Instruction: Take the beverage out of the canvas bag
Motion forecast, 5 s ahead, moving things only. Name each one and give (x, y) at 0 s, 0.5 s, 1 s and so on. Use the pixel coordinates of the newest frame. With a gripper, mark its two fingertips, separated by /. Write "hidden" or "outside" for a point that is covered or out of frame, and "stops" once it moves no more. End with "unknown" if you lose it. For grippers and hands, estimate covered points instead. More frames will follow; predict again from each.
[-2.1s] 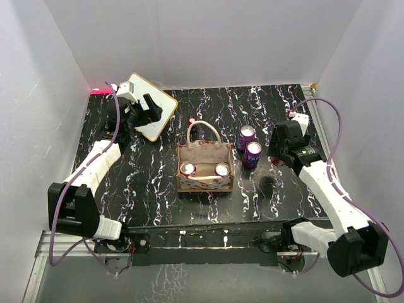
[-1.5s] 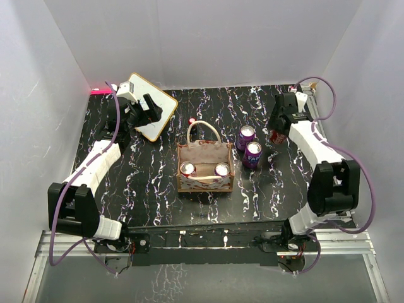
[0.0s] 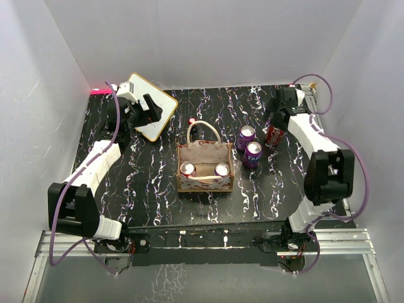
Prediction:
purple Fanta can: (222, 173) (222, 173) (222, 173) (222, 173) (222, 173) (222, 173) (222, 174) (222, 169) (222, 161) (225, 152) (233, 144)
robot's right gripper: (268, 122)/(289, 131) (257, 121)/(276, 127) (204, 146)/(218, 136) (206, 169)/(221, 155) (210, 176)/(226, 160) (211, 179)/(227, 162) (212, 181)/(227, 167) (212, 179)/(224, 167) (210, 166)/(223, 155) (221, 144)/(238, 138) (214, 149)/(229, 146)

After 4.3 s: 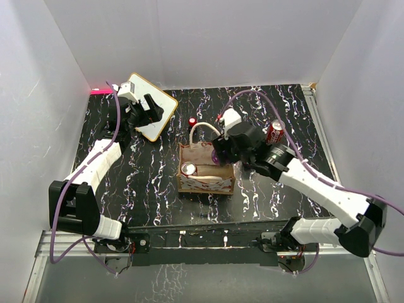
purple Fanta can: (222, 155) (230, 147) (239, 139) (252, 146) (262, 169) (257, 172) stops
robot's right gripper: (217, 152)/(233, 144) (218, 145)/(233, 140) (225, 134)/(239, 136) (253, 134)/(270, 137) (257, 165)/(273, 168) (251, 165)/(266, 166) (250, 166)/(266, 167) (248, 166)/(264, 165) (245, 165)/(267, 164) (245, 158)/(267, 157) (222, 139)/(241, 135)

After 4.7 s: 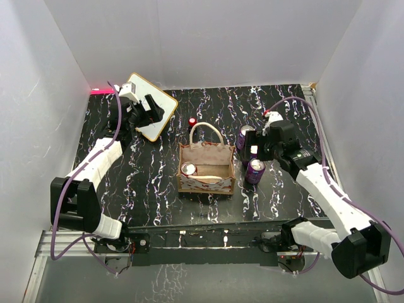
red cola can: (188, 172) (188, 172) (188, 172) (189, 175) (191, 178) (188, 178) (185, 177) (199, 168) (214, 159) hidden hidden
canvas bag with handles: (206, 165) (206, 165) (206, 165) (206, 170) (206, 175) (204, 177) stops
robot's right gripper: (241, 152)/(263, 151) (198, 152)/(215, 144) (198, 174)/(216, 161) (192, 186)/(209, 170) (188, 184)/(202, 167) (179, 181)/(191, 162) (181, 180)/(189, 166) (186, 161)/(198, 148) (212, 155)/(228, 144) (261, 134)/(281, 135) (275, 143)/(292, 148)

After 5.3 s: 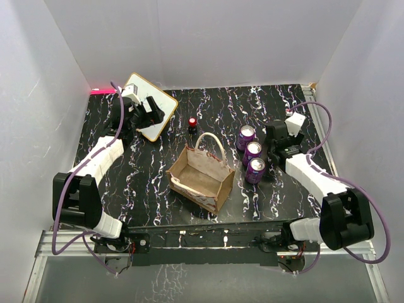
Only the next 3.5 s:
robot's left gripper: (144, 118)/(163, 113) (144, 117)/(163, 112) (143, 117)/(163, 112) (144, 117)/(163, 112) (144, 117)/(163, 112) (144, 117)/(163, 112) (139, 93)/(162, 91) (89, 92)/(119, 100)
robot's right gripper: (275, 140)/(290, 146) (276, 142)/(291, 149) (276, 142)/(290, 149) (273, 139)/(291, 148) (273, 132)/(294, 142) (221, 114)/(247, 111) (222, 108)/(251, 100) (288, 91)/(316, 86)

